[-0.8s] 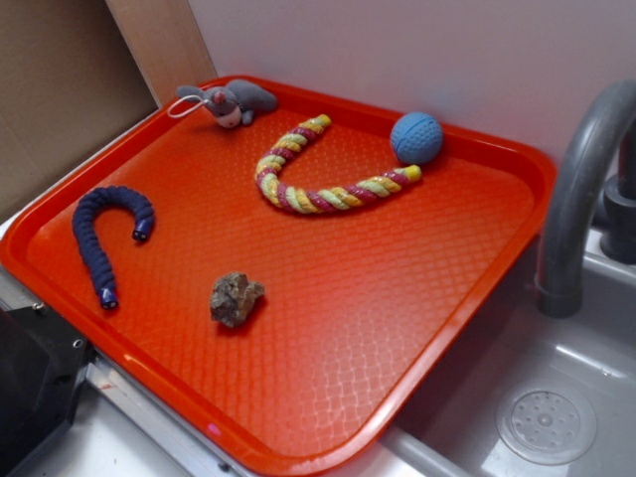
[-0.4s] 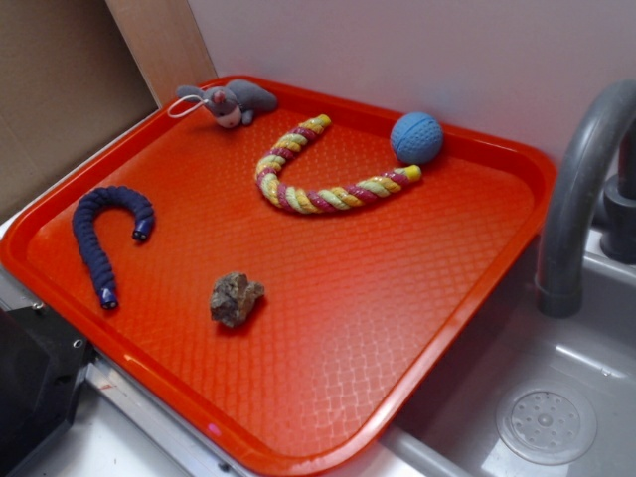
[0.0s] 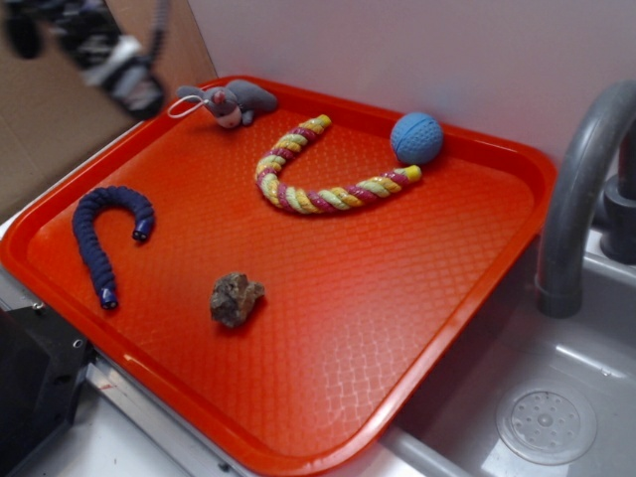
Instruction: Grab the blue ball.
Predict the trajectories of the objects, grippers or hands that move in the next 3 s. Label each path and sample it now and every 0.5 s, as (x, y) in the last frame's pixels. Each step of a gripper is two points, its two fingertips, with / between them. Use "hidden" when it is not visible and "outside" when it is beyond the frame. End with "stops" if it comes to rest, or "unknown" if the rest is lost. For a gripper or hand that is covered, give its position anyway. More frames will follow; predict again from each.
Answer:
blue ball: (416, 138) (416, 138) (416, 138) (412, 139) (408, 139) (208, 61) (87, 14)
robot's right gripper: (119, 52)/(154, 89) (302, 69)/(345, 101) (399, 135)/(455, 158) (410, 152)/(467, 169) (413, 144)/(452, 156) (256, 56)/(288, 73) (57, 21)/(92, 37)

